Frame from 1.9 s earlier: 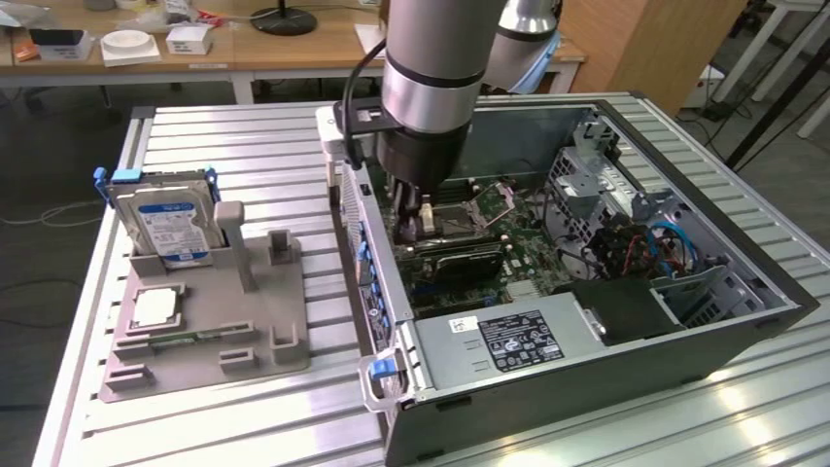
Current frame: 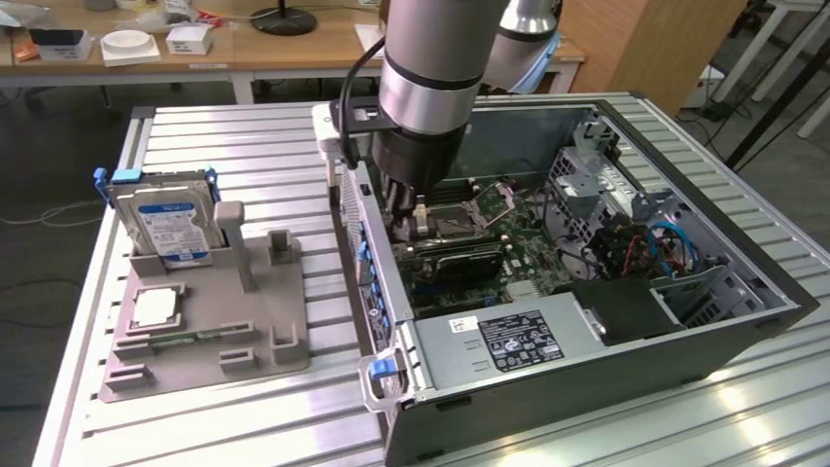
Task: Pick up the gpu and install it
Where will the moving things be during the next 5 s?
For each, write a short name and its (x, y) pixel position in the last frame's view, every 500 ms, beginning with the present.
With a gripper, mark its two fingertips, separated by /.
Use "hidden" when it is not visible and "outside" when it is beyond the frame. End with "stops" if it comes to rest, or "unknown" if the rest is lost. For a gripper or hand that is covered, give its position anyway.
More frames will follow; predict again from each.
gripper: (393, 238)/(393, 239) (392, 238)/(392, 239) (392, 240)/(392, 240) (393, 242)/(393, 242) (395, 243)/(395, 243) (406, 242)/(406, 243) (425, 241)/(425, 241) (442, 240)/(442, 240) (456, 240)/(456, 240) (457, 241)/(457, 241) (458, 246)/(458, 247)

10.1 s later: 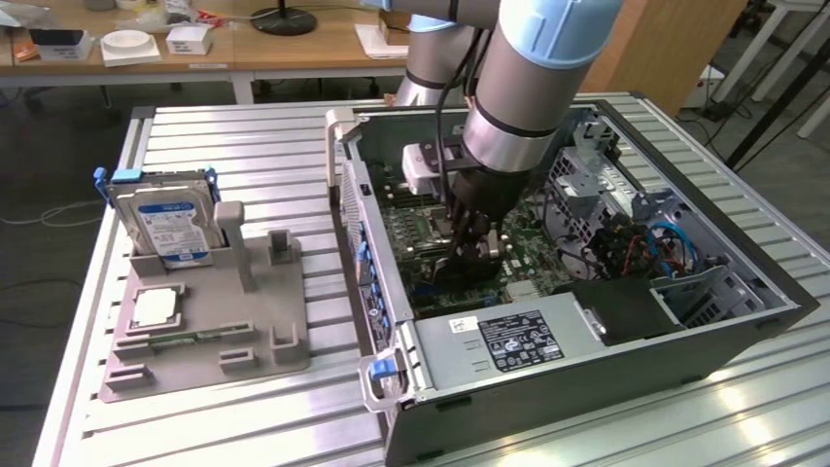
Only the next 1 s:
gripper: (454, 255)/(454, 255) (457, 243)/(457, 244) (461, 230)/(461, 231)

